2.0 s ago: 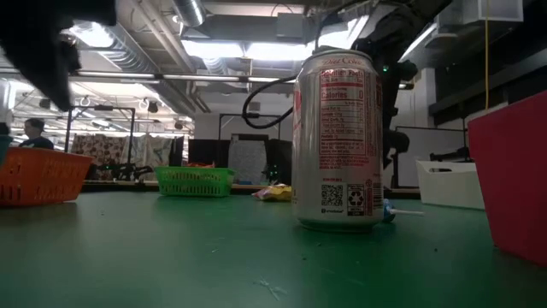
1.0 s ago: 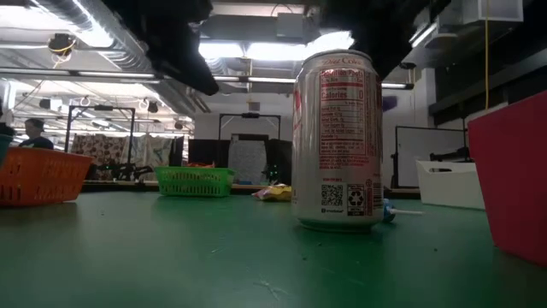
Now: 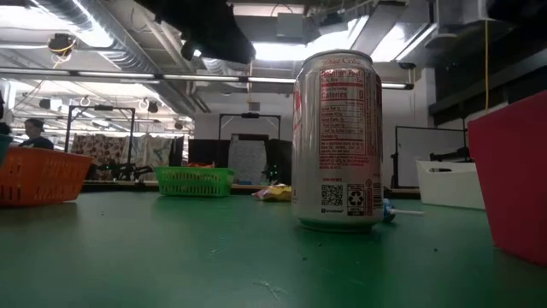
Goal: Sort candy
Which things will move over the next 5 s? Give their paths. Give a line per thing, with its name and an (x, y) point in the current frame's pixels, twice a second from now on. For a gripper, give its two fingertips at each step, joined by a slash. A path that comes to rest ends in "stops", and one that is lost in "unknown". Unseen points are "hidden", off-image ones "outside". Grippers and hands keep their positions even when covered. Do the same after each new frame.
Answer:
yellow wrapped candy: (276, 193) (276, 193) (276, 193) (276, 194) (276, 195) (277, 188) (271, 155) (208, 86) (77, 14) hidden hidden
robot's left gripper: (250, 61)/(256, 56) (274, 82)/(281, 78) (279, 141)/(286, 140) (278, 185)/(284, 186) (277, 194)/(282, 196) (280, 189)/(280, 189) (284, 149)/(284, 149) (241, 80)/(241, 80) outside outside outside
robot's right gripper: outside outside outside outside outside outside outside outside/(483, 31) (447, 11)/(428, 39) (445, 10)/(430, 39) (430, 18)/(420, 44)

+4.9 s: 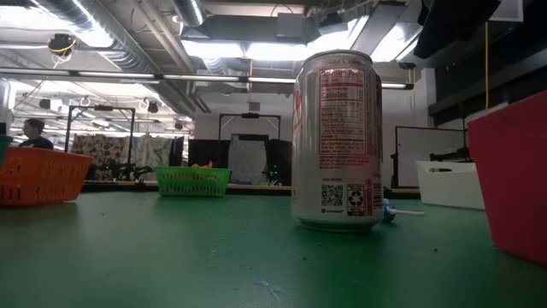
Diet Coke can: (338, 141) (338, 141) (338, 141) (338, 141) (315, 140) (310, 140) stops
robot's right gripper: (432, 17)/(422, 44) (423, 32)/(421, 57) (392, 119)/(402, 131) (384, 150)/(398, 163) (369, 195)/(384, 203) (369, 205)/(384, 211) (382, 171)/(386, 175) (405, 176)/(389, 175) (408, 181)/(389, 178) (421, 220)/(399, 212) (413, 220)/(401, 216)

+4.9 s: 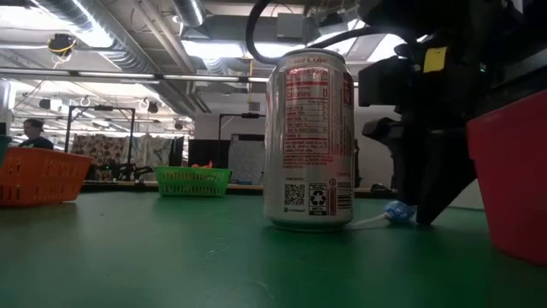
blue lollipop: (388, 215) (385, 215) (396, 150) (406, 96) (420, 62) (440, 60) (467, 86) (483, 105) (482, 111) (477, 120) (473, 127)
robot's left gripper: outside outside outside outside outside outside (153, 16)/(148, 9) (145, 59)/(143, 55) (142, 85)/(139, 82) (144, 82)/(141, 81) (152, 88)/(150, 88)
robot's right gripper: (415, 221)/(400, 215) (405, 218)/(404, 217) (412, 142)/(411, 142) (415, 93)/(414, 93) (431, 54)/(431, 54) (462, 72)/(462, 72) (477, 77)/(477, 77) (510, 103)/(510, 103) (506, 106)/(506, 106) (508, 115)/(509, 115) (505, 115)/(506, 116)

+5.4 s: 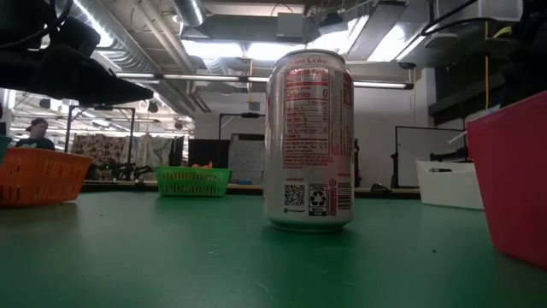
robot's right gripper: (505, 116)/(505, 116) (497, 113)/(503, 115) (486, 92)/(492, 97) (463, 63)/(463, 64) (441, 19)/(441, 19) (452, 27)/(451, 27) (451, 54)/(451, 54) (440, 78)/(439, 78) (431, 91)/(431, 91) (431, 90)/(431, 91) (427, 88)/(427, 88)

